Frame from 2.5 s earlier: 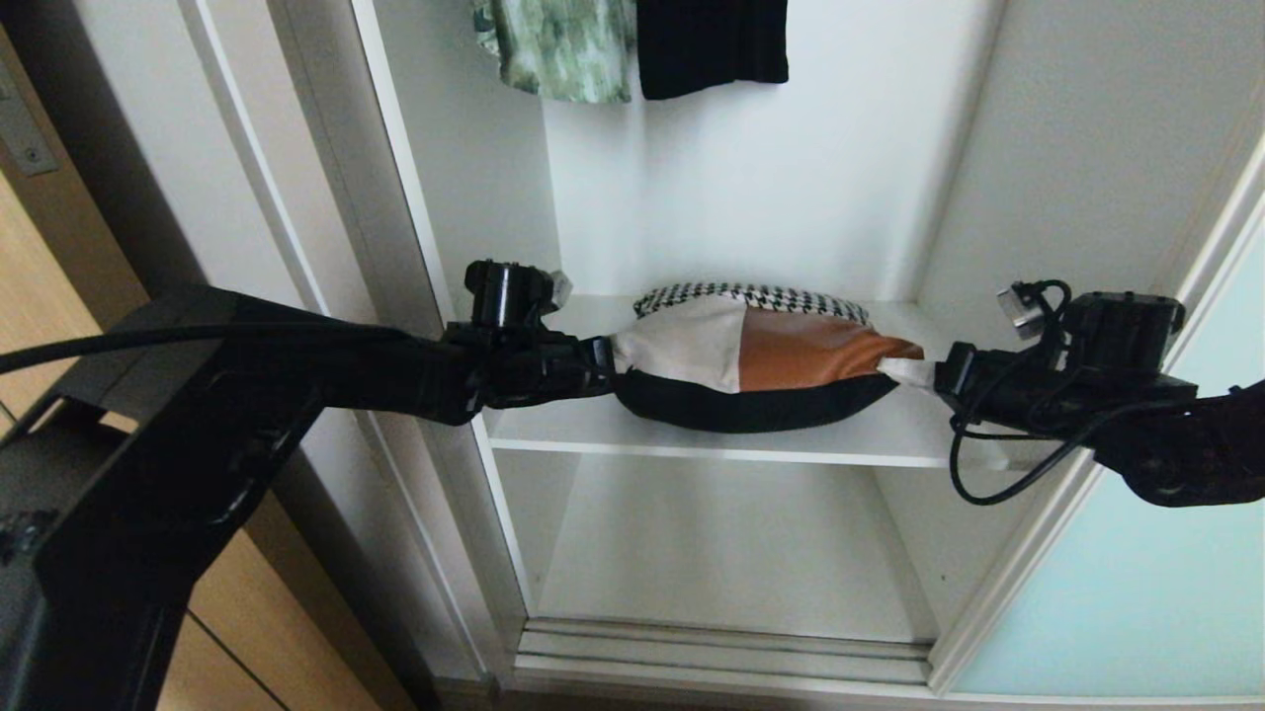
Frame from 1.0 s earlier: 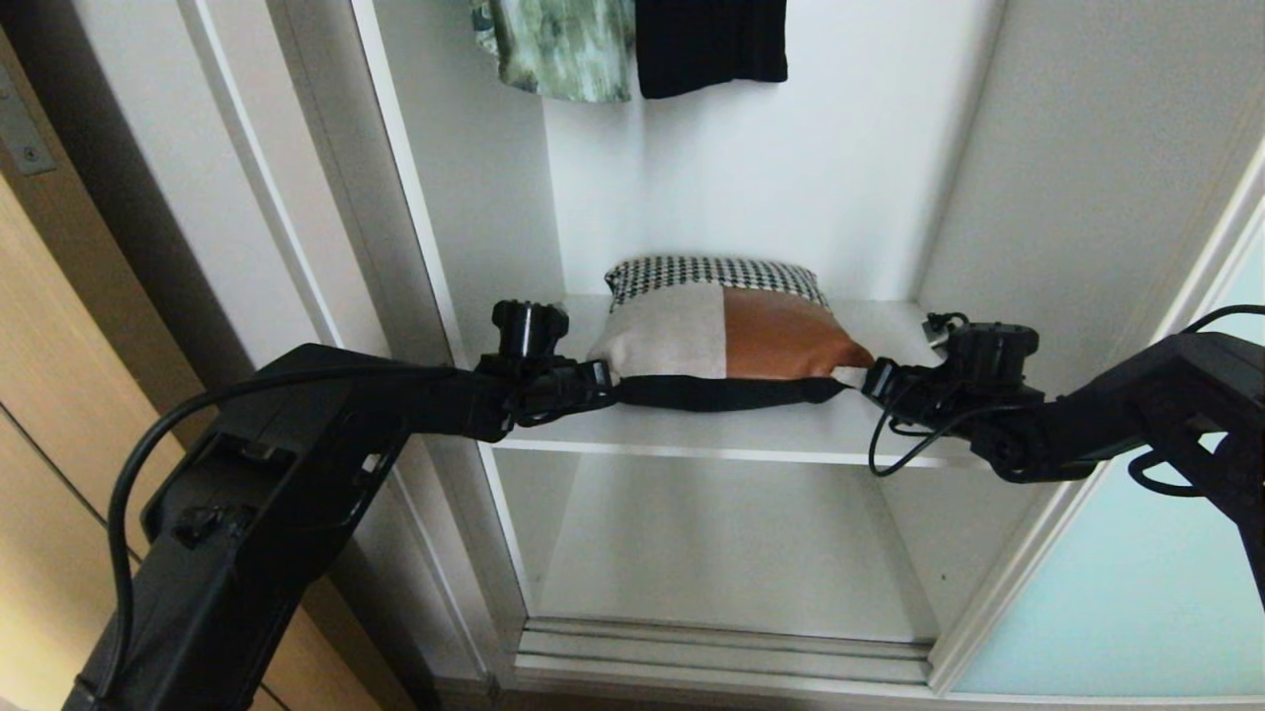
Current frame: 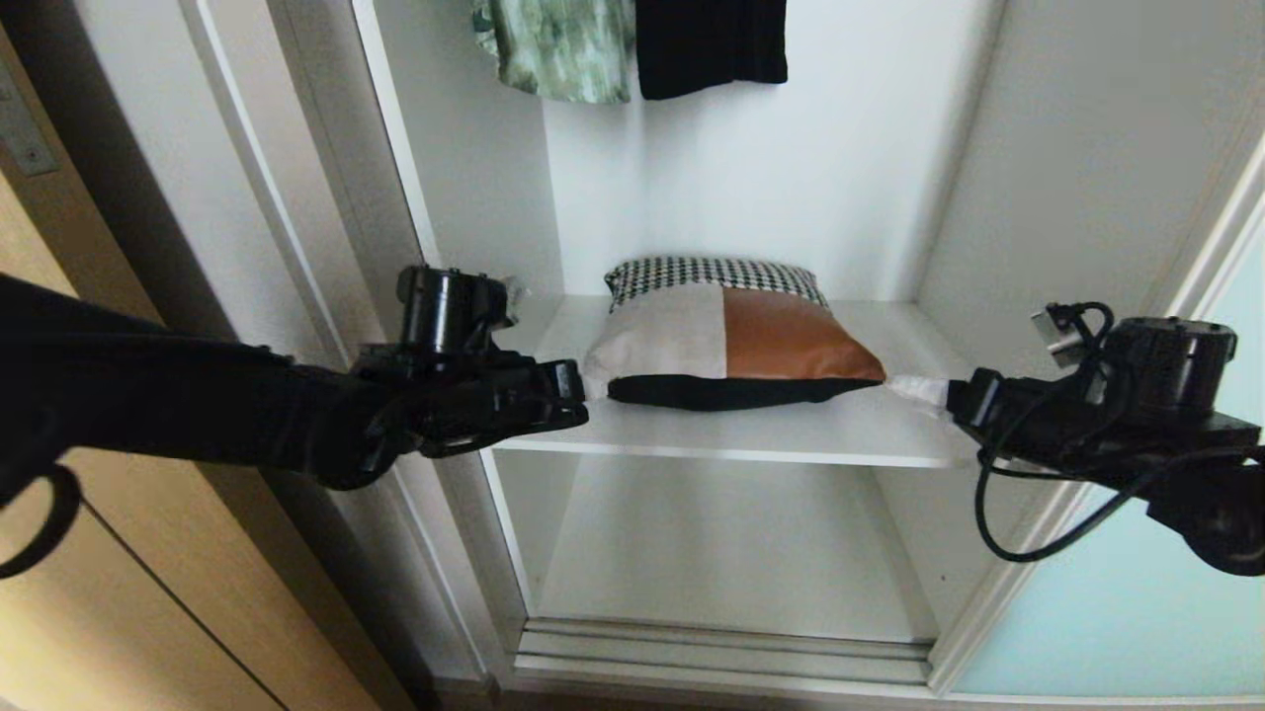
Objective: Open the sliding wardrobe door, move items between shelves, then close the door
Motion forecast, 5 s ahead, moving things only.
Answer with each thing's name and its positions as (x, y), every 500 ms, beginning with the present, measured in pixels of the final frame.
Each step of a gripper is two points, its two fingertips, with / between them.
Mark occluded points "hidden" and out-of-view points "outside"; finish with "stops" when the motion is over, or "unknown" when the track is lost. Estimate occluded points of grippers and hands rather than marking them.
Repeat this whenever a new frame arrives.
robot's left gripper: (558, 386)/(598, 380) (455, 380)/(457, 380) (226, 483)/(229, 483) outside/(2, 649) outside outside outside stops
robot's right gripper: (902, 370)/(922, 389) (998, 444)/(999, 444) (1141, 529)/(1143, 529) outside outside outside outside outside outside outside outside

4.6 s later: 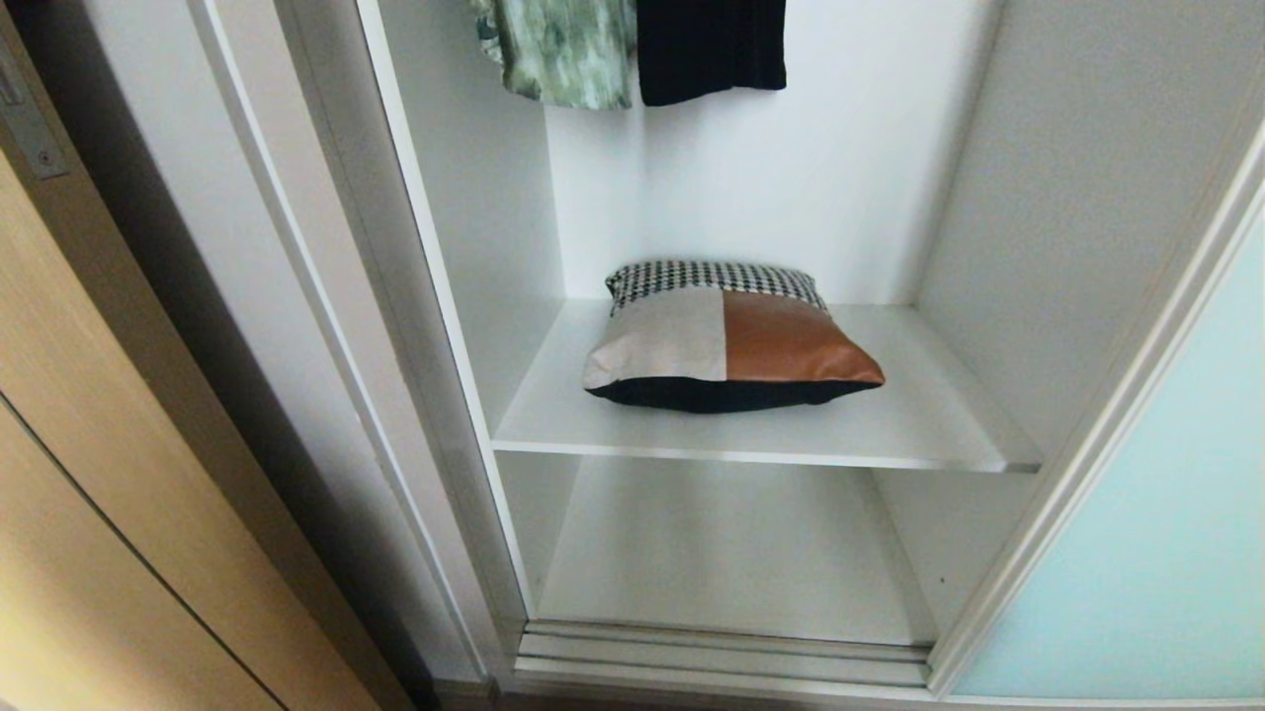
frosted glass sliding wardrobe door: (1152, 508) (1152, 508) (1152, 508) (1152, 508) (1152, 508) (1152, 508) (1152, 508) (1152, 508) (1152, 508) (1147, 494) (1131, 448)
robot's right gripper: outside outside outside outside outside (1245, 339)/(1245, 340) (1237, 338)/(1237, 339) (1215, 336)/(1216, 337) (1199, 339)/(1200, 340) (1168, 341)/(1169, 342) (1090, 334)/(1090, 335)

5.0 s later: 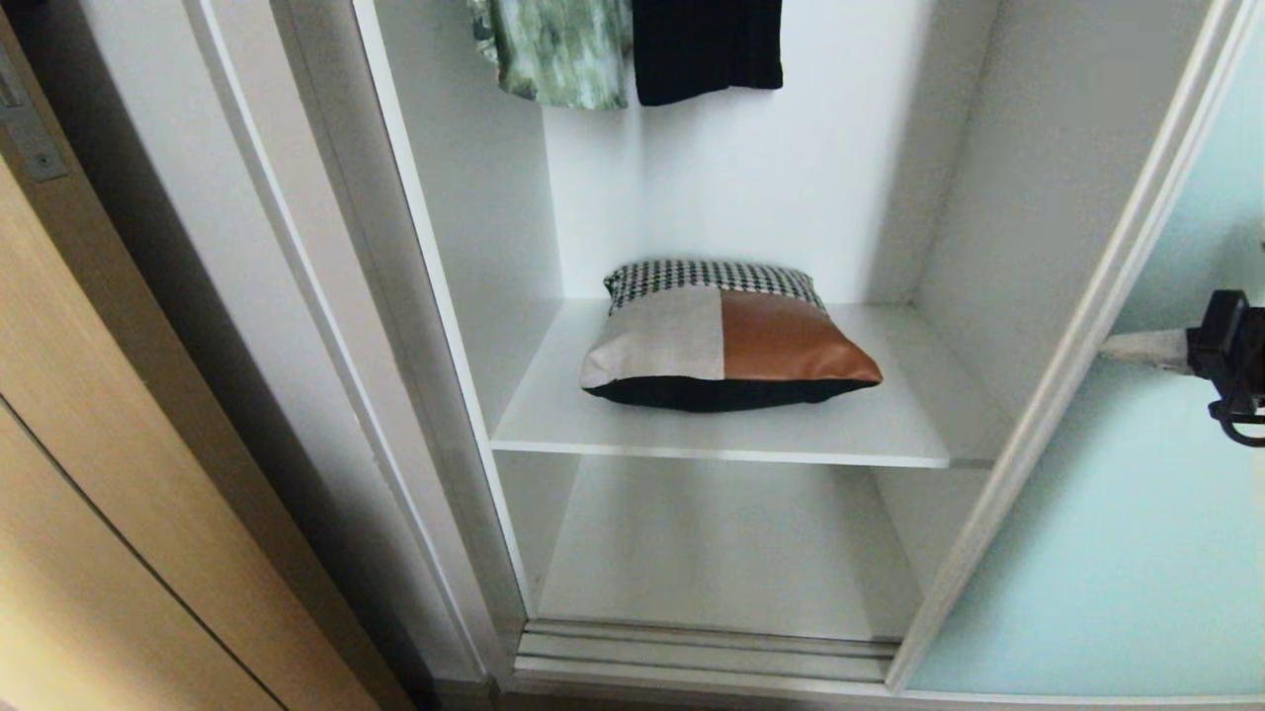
frosted glass sliding wardrobe door: (1131, 448) (1078, 393) (1022, 366) (965, 349) (916, 335) (881, 326) (852, 320) (825, 314) stops
robot's right gripper: (1090, 334)/(1090, 335) (1005, 343)/(1006, 344) (1074, 354)/(1075, 355) outside outside outside outside outside outside outside outside

